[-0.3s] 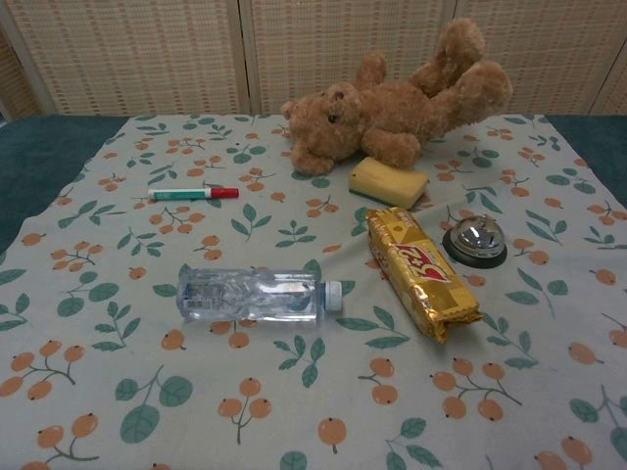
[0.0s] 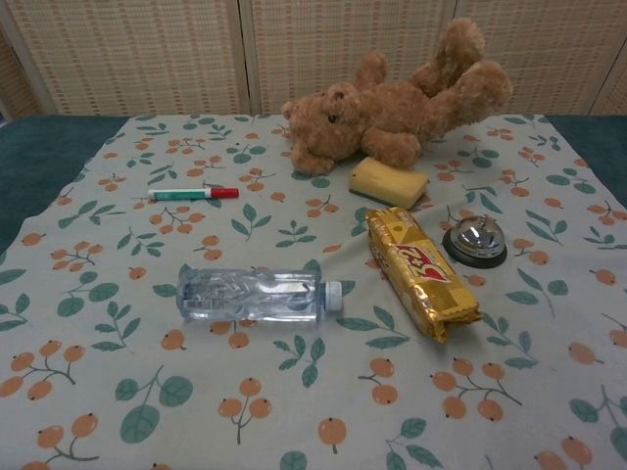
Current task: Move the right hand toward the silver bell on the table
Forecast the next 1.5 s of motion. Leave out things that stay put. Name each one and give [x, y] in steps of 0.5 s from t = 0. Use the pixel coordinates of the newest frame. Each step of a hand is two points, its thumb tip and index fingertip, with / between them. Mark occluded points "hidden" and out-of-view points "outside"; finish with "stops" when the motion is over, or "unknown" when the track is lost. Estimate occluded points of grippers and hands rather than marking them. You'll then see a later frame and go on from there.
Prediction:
silver and black robot hand: outside outside [530, 204]/[477, 176] [458, 232]/[419, 212]

